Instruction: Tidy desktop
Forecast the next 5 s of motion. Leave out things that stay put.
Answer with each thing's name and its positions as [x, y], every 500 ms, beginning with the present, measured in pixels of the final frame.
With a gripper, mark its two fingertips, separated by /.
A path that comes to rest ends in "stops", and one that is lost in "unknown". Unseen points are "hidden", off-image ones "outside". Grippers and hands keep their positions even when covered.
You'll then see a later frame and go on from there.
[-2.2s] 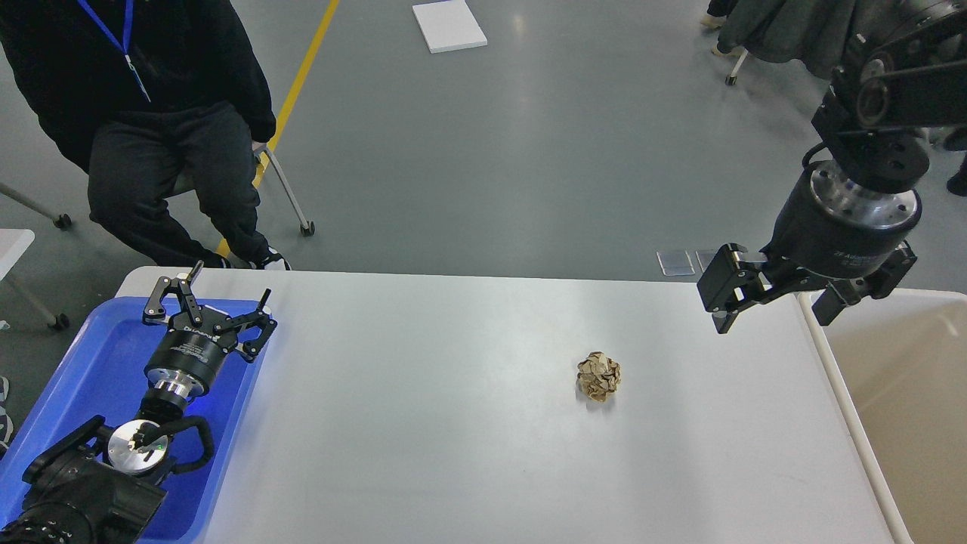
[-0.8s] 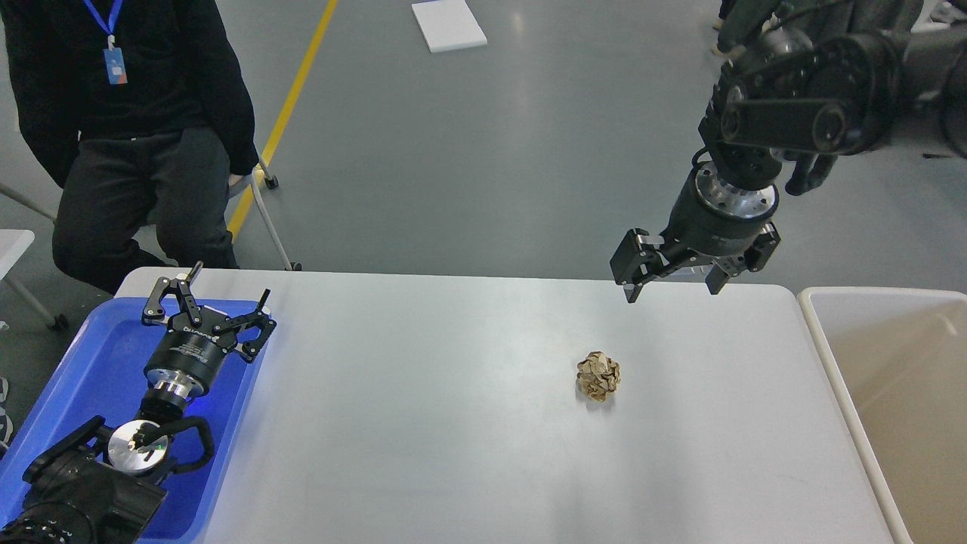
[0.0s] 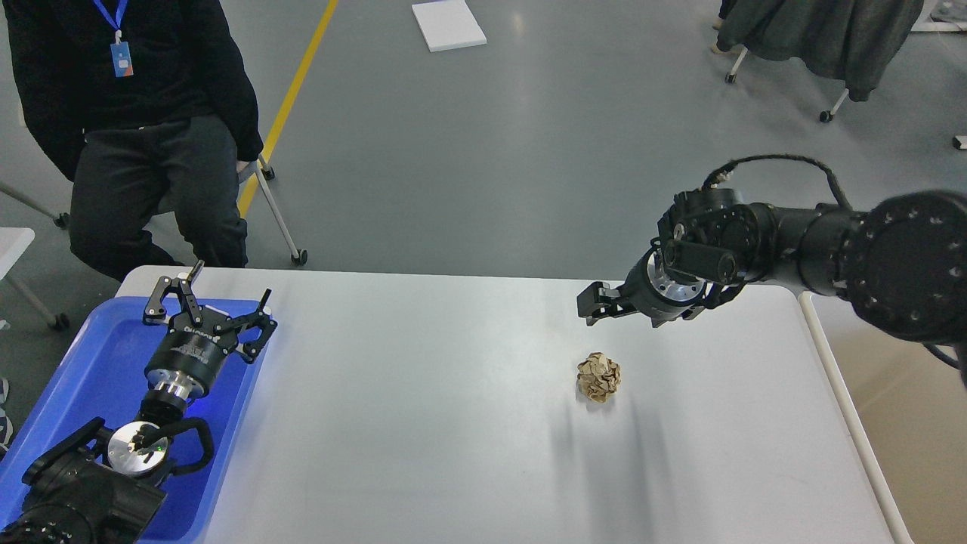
crumpled brown paper ball: [598, 376] [598, 376] [599, 377] [601, 378] [603, 379] [604, 377] [602, 369] [600, 361] [604, 340] [668, 277] [741, 218]
robot's right gripper: [580, 307]/[638, 310] [571, 310]/[624, 322] [579, 338]/[630, 351] [579, 350]/[630, 362] [576, 358]/[627, 369] [596, 367]/[596, 367] [597, 377]/[597, 377] [593, 361]/[593, 361] [579, 341]/[579, 341] [649, 275]/[649, 275] [728, 206]/[728, 206]

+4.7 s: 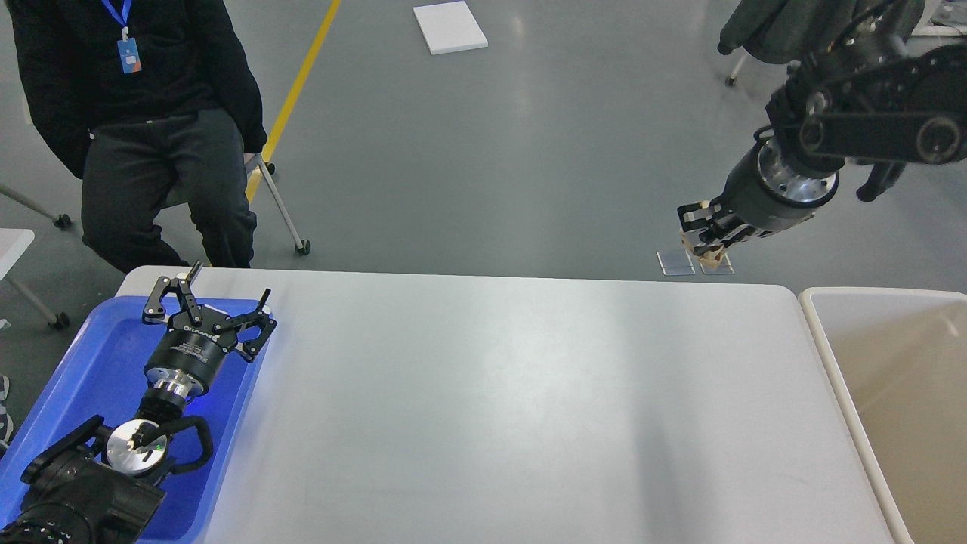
crumpled brown paper ball: [704, 245] [770, 200] [850, 170] [916, 168] hidden hidden [964, 408] [964, 424] hidden hidden hidden
robot's right gripper: [682, 242]/[682, 242] [750, 190]/[750, 190] [818, 134]/[818, 134] outside outside outside outside outside/[962, 445] outside/[955, 447] [928, 312]/[902, 367] [818, 153]/[787, 213]

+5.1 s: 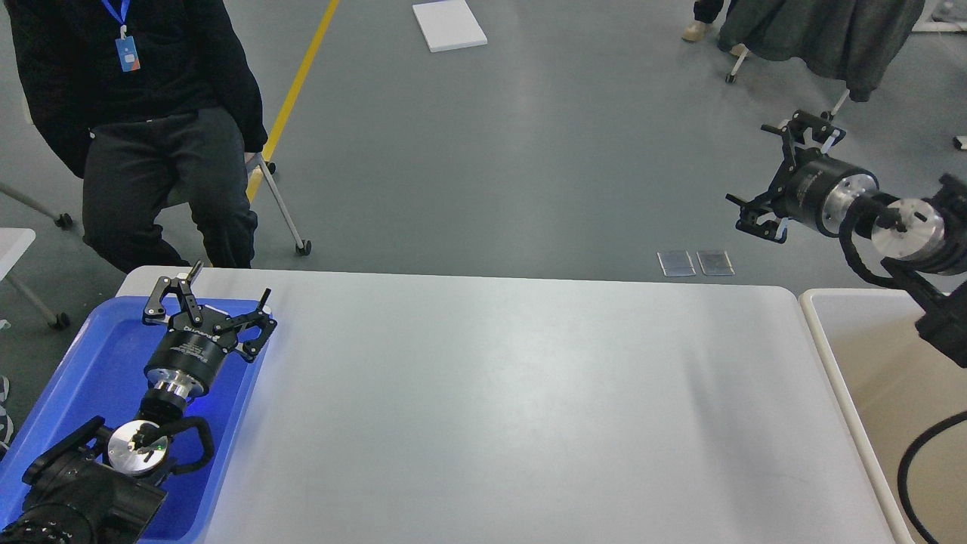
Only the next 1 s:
robot's right gripper: [782, 130]/[748, 190] [669, 146]/[630, 200] [669, 201]/[625, 245]

